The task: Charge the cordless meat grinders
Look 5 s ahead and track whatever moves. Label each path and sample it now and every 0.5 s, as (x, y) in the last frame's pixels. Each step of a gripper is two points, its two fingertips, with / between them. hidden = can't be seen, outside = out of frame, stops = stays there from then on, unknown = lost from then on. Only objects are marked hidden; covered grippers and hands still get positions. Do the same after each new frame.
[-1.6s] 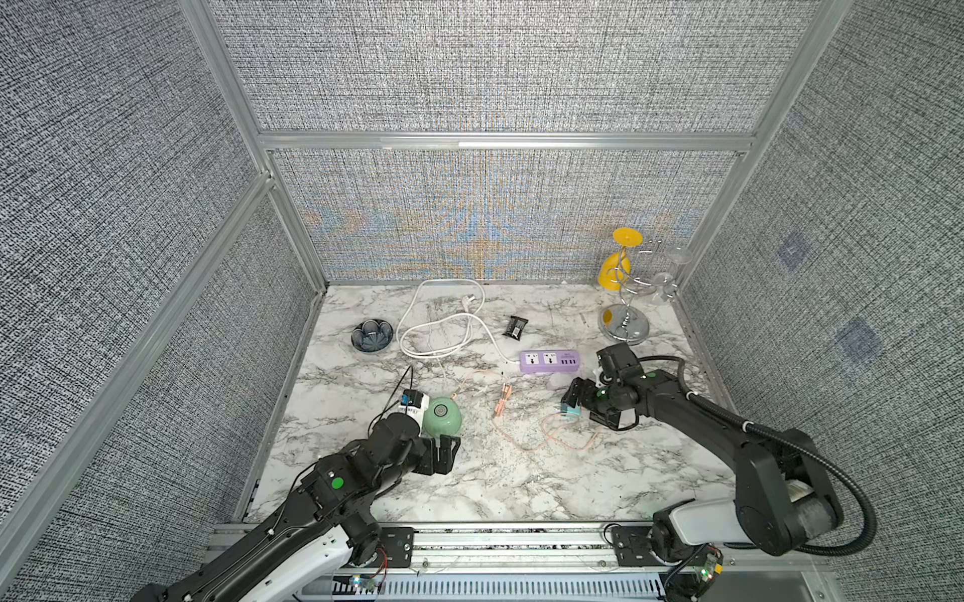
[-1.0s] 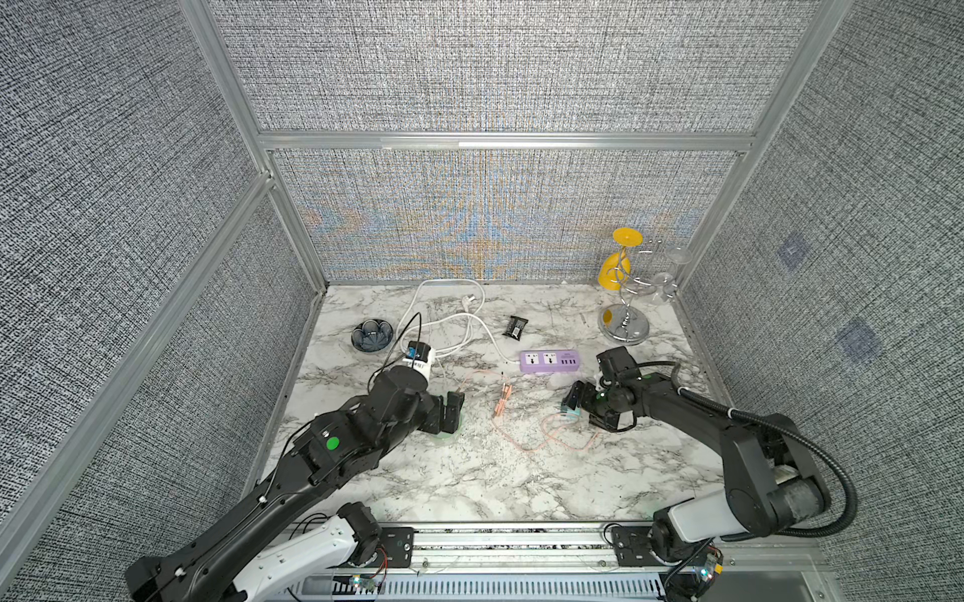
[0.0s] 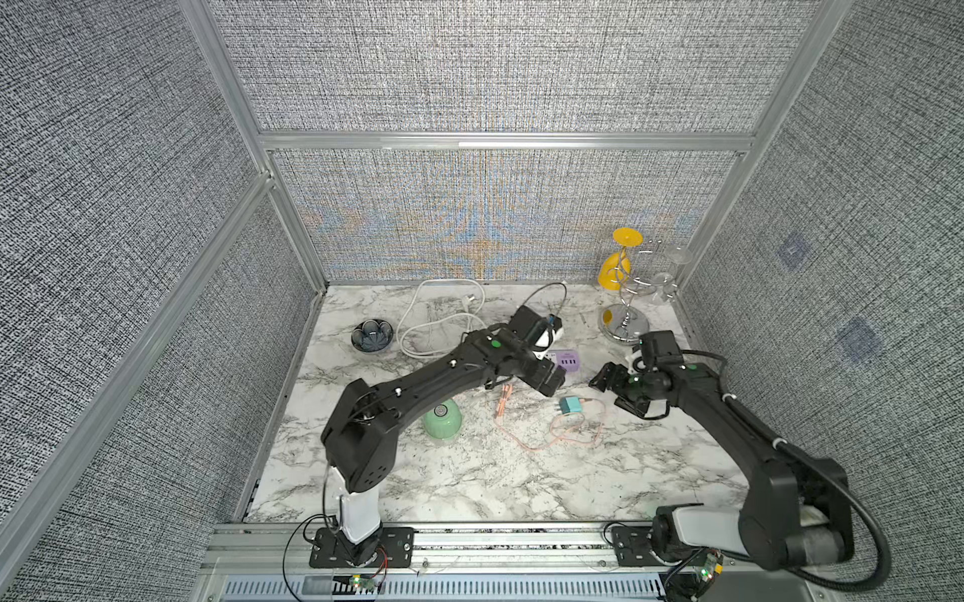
teal charger plug: (569, 405) (569, 405) (569, 405) hidden hidden (576, 406) (577, 404) (574, 400) (568, 386) (564, 378) (562, 379)
robot's left gripper: (481, 347)/(519, 357) (537, 373)/(565, 397) (561, 381)/(583, 406) (558, 394)/(579, 419) (561, 398)/(576, 417) (561, 400)/(575, 418) (560, 399)/(573, 416) (563, 400)/(572, 411) (554, 377)/(565, 391) stops
robot's right gripper: (564, 364)/(588, 377) (598, 390)/(623, 409) (604, 401)/(627, 422) (608, 405)/(631, 427) (605, 408)/(627, 430) (605, 405)/(627, 427) (605, 403)/(627, 426) (609, 400)/(630, 424) (602, 364)/(615, 387) (573, 349)/(585, 367) (556, 360)/(566, 370)

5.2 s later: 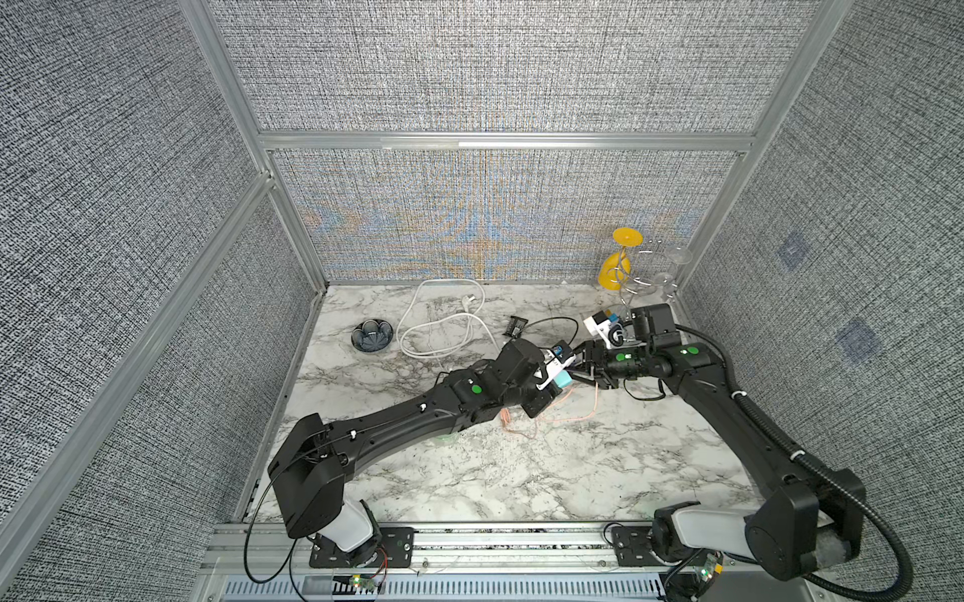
teal charger plug: (562, 379) (562, 381) (560, 384) (565, 362) (563, 338) (562, 339) (566, 356) (559, 373) (560, 376) (559, 375) (556, 408)
purple power strip: hidden hidden hidden (550, 361) (550, 361) (549, 366) (548, 373) (542, 388) (541, 394) (539, 397) (528, 412)
orange charging cable: (541, 409) (541, 412) (539, 412) (531, 408) (527, 402) (526, 401) (524, 404) (521, 408) (520, 409) (520, 412) (519, 424)
robot's left gripper: (548, 375)/(559, 389) (550, 374)/(561, 388) (546, 371)/(564, 394) (504, 362)/(532, 383) (508, 355)/(532, 365) (509, 370)/(528, 377) (504, 370)/(523, 376) (499, 373)/(519, 379) (495, 381)/(515, 386) (491, 387)/(511, 392) (480, 391)/(500, 396)
robot's right gripper: (556, 364)/(566, 374) (554, 373)/(560, 380) (554, 376)/(556, 379) (560, 361)/(565, 364) (559, 327)/(566, 329) (563, 337)/(570, 338) (562, 353)/(570, 355) (556, 372)/(563, 373) (557, 375)/(565, 376) (559, 374)/(566, 373) (551, 409)/(559, 408)

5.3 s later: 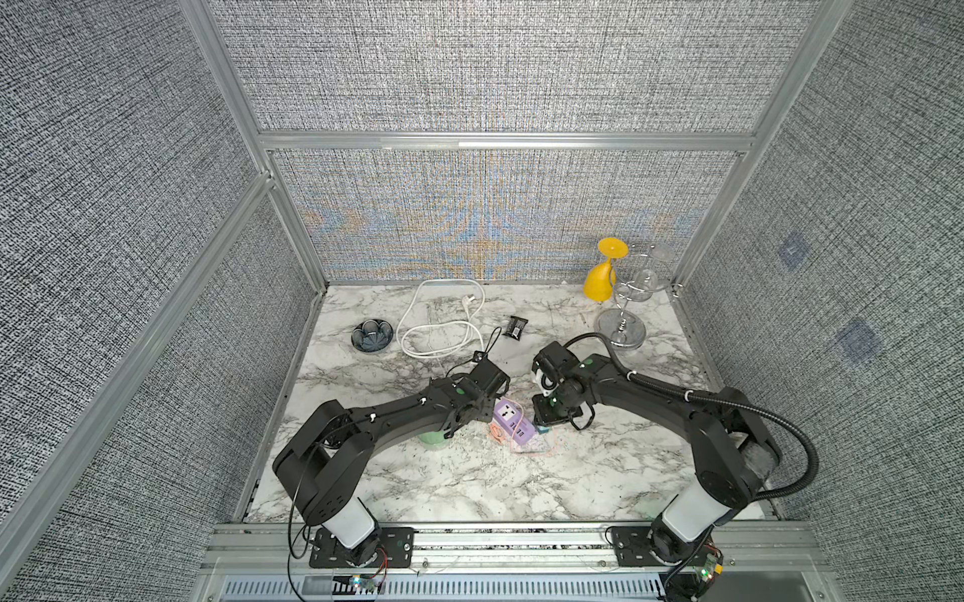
teal charger plug: (542, 426) (521, 401) (513, 401) (511, 402) (511, 403) hidden hidden hidden hidden hidden hidden
purple power strip: (512, 420) (510, 419) (509, 418) (509, 418) (509, 418) (507, 417) (503, 414) (496, 409) (491, 405) (485, 401) (479, 397)
green cordless meat grinder: (431, 426) (418, 433) stops
orange charging cable: (512, 433) (500, 429) (496, 427) (496, 427) (496, 427) (495, 427) (493, 427) stops
robot's left gripper: (466, 399)/(486, 404) (447, 407)/(467, 410) (443, 406)/(463, 409) (443, 407)/(463, 410) (445, 407)/(465, 410) (445, 406)/(465, 409) (446, 404)/(466, 407) (445, 393)/(467, 396) (423, 382)/(453, 384) (407, 386)/(438, 386) (402, 390)/(433, 390)
robot's right gripper: (537, 421)/(545, 420) (514, 392)/(521, 388) (509, 404)/(515, 399) (509, 400)/(515, 395) (507, 402)/(513, 397) (506, 407)/(512, 402) (499, 403)/(505, 398) (499, 403)/(505, 399) (491, 400)/(497, 395) (485, 396)/(491, 391) (482, 396)/(489, 391)

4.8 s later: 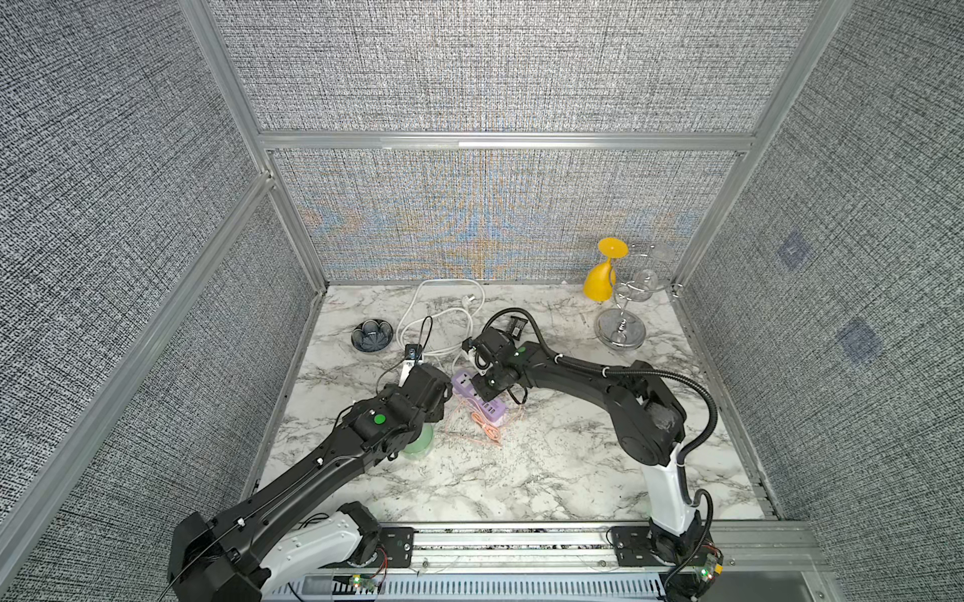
purple power strip: (479, 397) (475, 392) (486, 400) (497, 410) (502, 414) (506, 415) stops
robot's right gripper: (482, 397)/(489, 393) (475, 391)/(482, 387) (487, 398)/(493, 393) (502, 409)/(509, 404) (506, 410)/(513, 405) (508, 412)/(515, 407) (509, 416)/(516, 411) (506, 415)/(515, 409) (505, 417)/(518, 408) (505, 416)/(522, 404) (504, 409)/(519, 399)

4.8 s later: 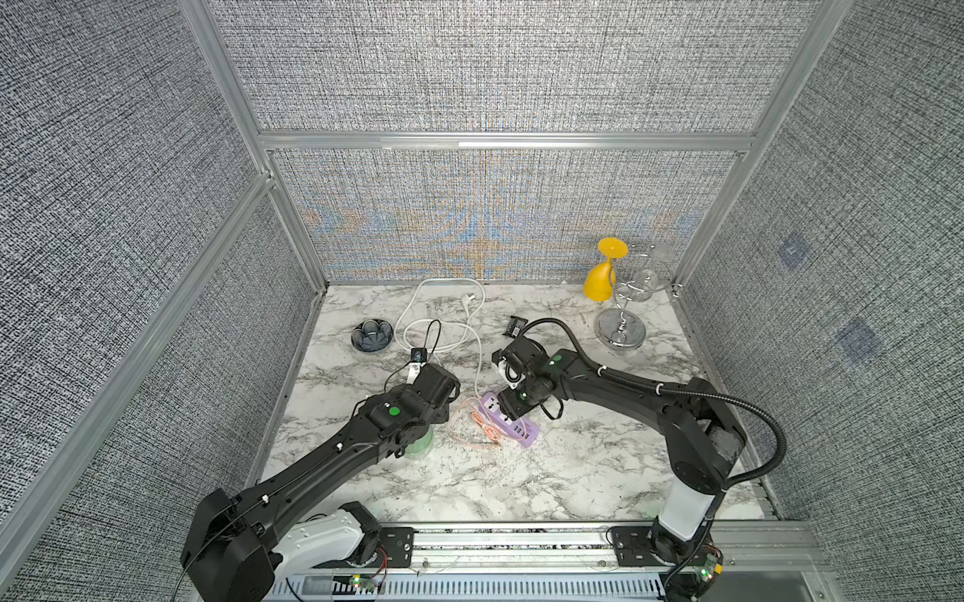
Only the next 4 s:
robot's left gripper: (409, 397)/(439, 396) (409, 398)/(439, 397) (410, 397)/(440, 396) (409, 394)/(440, 392) (402, 387)/(443, 386) (390, 344)/(436, 349) (334, 357)/(379, 354) (334, 383)/(373, 374) (341, 370)/(379, 362)
robot's right gripper: (503, 411)/(521, 399) (509, 411)/(519, 405) (510, 413)/(516, 409) (504, 411)/(510, 406) (497, 411)/(511, 401) (513, 383)/(538, 367) (607, 349)/(645, 350) (621, 371)/(658, 376) (609, 365)/(646, 366)

